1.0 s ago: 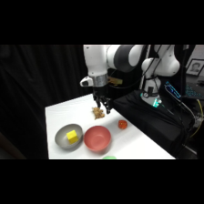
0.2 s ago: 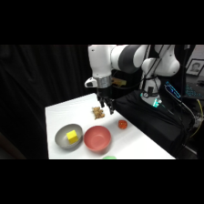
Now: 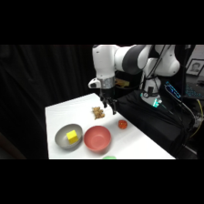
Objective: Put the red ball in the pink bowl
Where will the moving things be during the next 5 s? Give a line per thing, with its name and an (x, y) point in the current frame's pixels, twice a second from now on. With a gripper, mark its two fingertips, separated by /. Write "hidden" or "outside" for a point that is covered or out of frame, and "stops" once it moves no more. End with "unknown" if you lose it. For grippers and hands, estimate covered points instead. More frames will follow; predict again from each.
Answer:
red ball: (123, 124) (123, 124) (123, 124) (123, 124) (123, 124) (123, 124) (122, 124) (123, 125) (123, 124) (123, 118) (122, 113)
robot gripper: (105, 107)/(114, 114) (111, 109)/(120, 116) (115, 110)/(124, 118) (118, 112)/(127, 120) (119, 116)/(127, 125) (120, 119)/(126, 127) (121, 121)/(125, 127) (122, 123)/(125, 127) (123, 122)/(125, 126) (122, 116)/(124, 120) (122, 111)/(124, 115)

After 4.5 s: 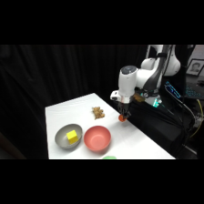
red ball: (123, 118) (122, 113) (121, 109) (116, 109) (109, 114) (103, 119) (97, 123) (93, 128) (94, 134) (94, 138) (93, 140)
robot gripper: (122, 115)/(124, 119) (122, 111)/(123, 114) (120, 106)/(122, 110) (115, 107)/(117, 110) (109, 112)/(111, 115) (103, 116)/(105, 120) (97, 121)/(99, 125) (93, 126)/(95, 130) (94, 131)/(96, 135) (94, 135)/(96, 140) (93, 135)/(97, 142)

